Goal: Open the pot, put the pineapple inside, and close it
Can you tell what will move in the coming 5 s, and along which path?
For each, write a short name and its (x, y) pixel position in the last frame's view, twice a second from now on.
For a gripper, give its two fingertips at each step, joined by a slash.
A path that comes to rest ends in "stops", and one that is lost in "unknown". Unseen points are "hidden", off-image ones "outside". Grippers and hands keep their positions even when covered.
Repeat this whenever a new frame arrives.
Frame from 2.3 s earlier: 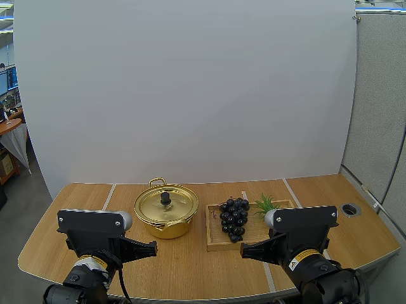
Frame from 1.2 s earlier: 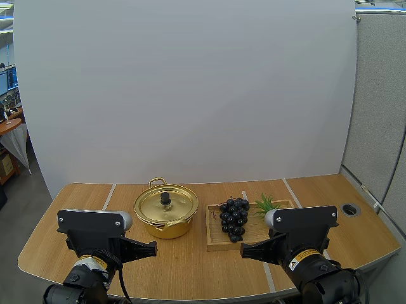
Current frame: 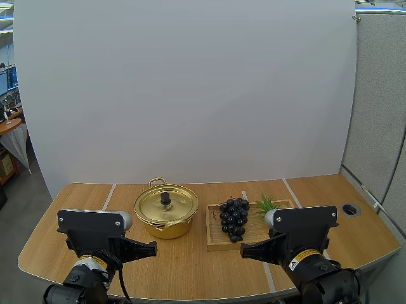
left gripper: (119, 225)/(117, 225) (119, 225)/(117, 225) (119, 225)/(117, 225) (100, 162)/(97, 161) (96, 148)/(92, 147) (107, 159)/(104, 158) (118, 171)/(115, 169) (130, 187)/(132, 176) (141, 203)/(151, 182) (149, 205)/(162, 185) (157, 204)/(172, 187)
right gripper: (271, 231)/(274, 230) (271, 231)/(274, 230) (271, 231)/(274, 230) (282, 176)/(285, 174) (289, 171)/(292, 168) (278, 190)/(280, 187) (266, 210)/(268, 205) (264, 219)/(264, 205) (263, 225)/(262, 200) stops

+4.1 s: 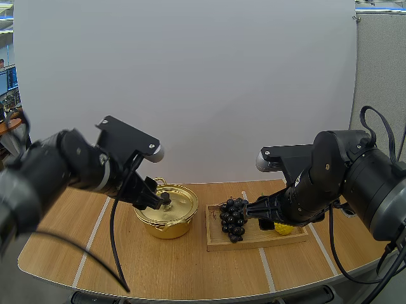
gold pot lid with black knob: (166, 203) (166, 203) (166, 203) (166, 203) (166, 204) (160, 150) (154, 96) hidden hidden hidden hidden
left gripper: (143, 206)/(155, 184) (151, 205)/(164, 185) (158, 204)/(174, 187) (161, 205)/(178, 189) (163, 202)/(172, 194) (156, 147)/(162, 142) (148, 93)/(155, 89) outside outside outside outside
right gripper: (263, 227)/(262, 199) (263, 227)/(262, 199) (263, 227)/(262, 199) (263, 227)/(262, 199) (263, 227)/(262, 199) (263, 227)/(262, 199) (266, 227)/(263, 200) (273, 228)/(265, 201) (278, 229)/(267, 203) (276, 222)/(264, 199) (290, 214)/(279, 194)

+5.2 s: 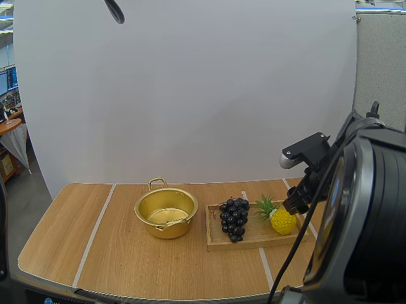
yellow toy pineapple: (278, 217) (278, 217) (278, 217) (278, 217) (278, 217) (256, 204) (229, 188) (201, 173) (163, 193) (164, 195) (166, 202)
right gripper: (301, 212)/(290, 192) (292, 214)/(281, 195) (284, 215)/(271, 199) (282, 221)/(272, 205) (281, 226)/(273, 210) (257, 214)/(254, 197) (228, 198)/(230, 179) (198, 181)/(206, 160) (157, 205)/(167, 184) (158, 206)/(167, 188) (158, 211)/(170, 194)

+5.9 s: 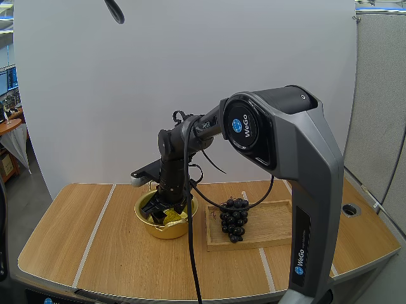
gold pot lid with black knob: hidden hidden hidden hidden hidden hidden hidden hidden (121, 9) (136, 99) (145, 162)
left gripper: outside outside outside outside outside outside outside outside (115, 3)/(123, 1) (133, 94)/(140, 89) (142, 158)/(148, 153)
right gripper: (158, 222)/(174, 206) (163, 190)/(180, 175) (169, 158)/(187, 145) (226, 200)/(207, 172) (256, 233)/(240, 200) (261, 214)/(258, 203) (261, 213)/(258, 203) stops

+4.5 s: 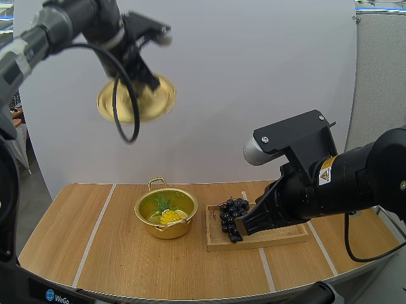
gold pot lid with black knob: (136, 99) (145, 162) (157, 184) (165, 196) (164, 197) (163, 199) (164, 200) (166, 202) stops
left gripper: (133, 94)/(140, 89) (142, 158)/(148, 153) (153, 181)/(160, 176) (162, 194)/(168, 189) (161, 195)/(167, 190) (159, 196)/(166, 191) (160, 198)/(167, 193) (162, 200)/(169, 195) (159, 189)/(170, 181) (154, 160)/(169, 146) (142, 130)/(162, 106)

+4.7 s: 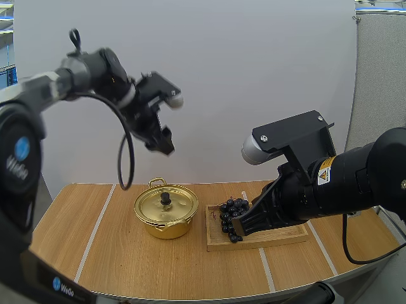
left gripper: (152, 148)/(168, 132) (136, 118)/(158, 89) (127, 111)/(147, 84) (130, 133)/(140, 122) (130, 133)/(133, 128) (121, 118)/(119, 114) (112, 112)/(107, 109) (109, 133)/(104, 132) (112, 171)/(108, 170) (117, 202)/(113, 201) (125, 225)/(122, 224)
right gripper: (258, 210)/(255, 202) (257, 210)/(255, 202) (257, 210)/(254, 202) (259, 200)/(258, 193) (271, 174)/(273, 168) (295, 145)/(298, 140) (309, 126)/(312, 121) (297, 144)/(301, 140) (279, 192)/(282, 190) (273, 219)/(276, 217) (271, 231)/(273, 231)

